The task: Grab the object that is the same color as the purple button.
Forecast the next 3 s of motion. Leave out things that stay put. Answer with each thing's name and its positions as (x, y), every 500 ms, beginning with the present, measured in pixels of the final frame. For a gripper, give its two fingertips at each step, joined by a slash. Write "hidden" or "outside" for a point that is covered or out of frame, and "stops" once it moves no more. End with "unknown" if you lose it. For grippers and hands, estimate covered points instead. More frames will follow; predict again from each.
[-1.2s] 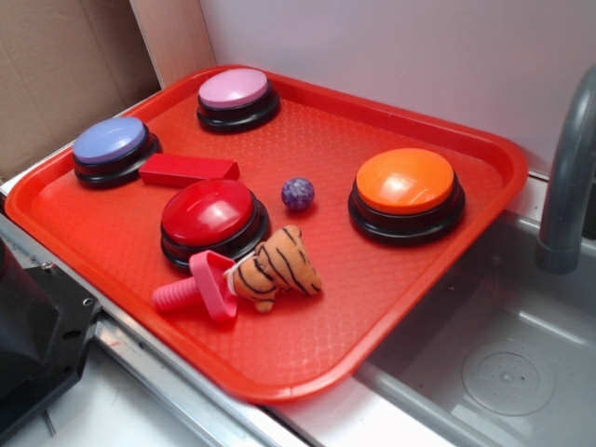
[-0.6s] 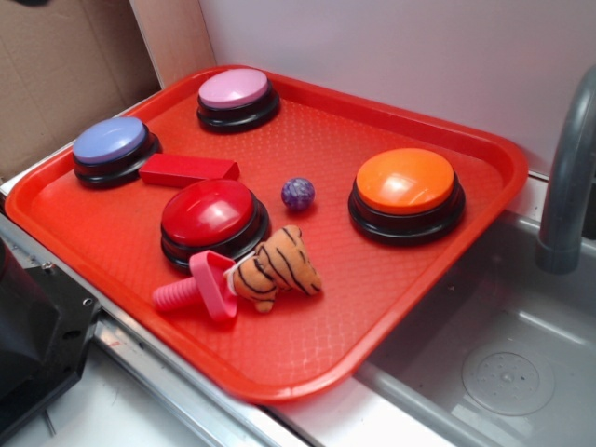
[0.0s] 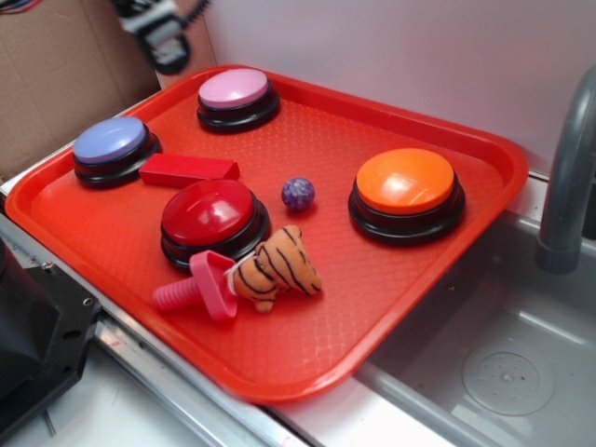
purple speckled ball: (298, 194) (298, 194) (298, 194) hidden (298, 193) (279, 160) (261, 128)
robot's right gripper: (177, 43)/(196, 75) (283, 115)/(290, 152) (301, 159)/(308, 198) (317, 187)/(324, 226) (327, 192)/(334, 221) (313, 198)/(319, 219) (295, 154)/(305, 171)

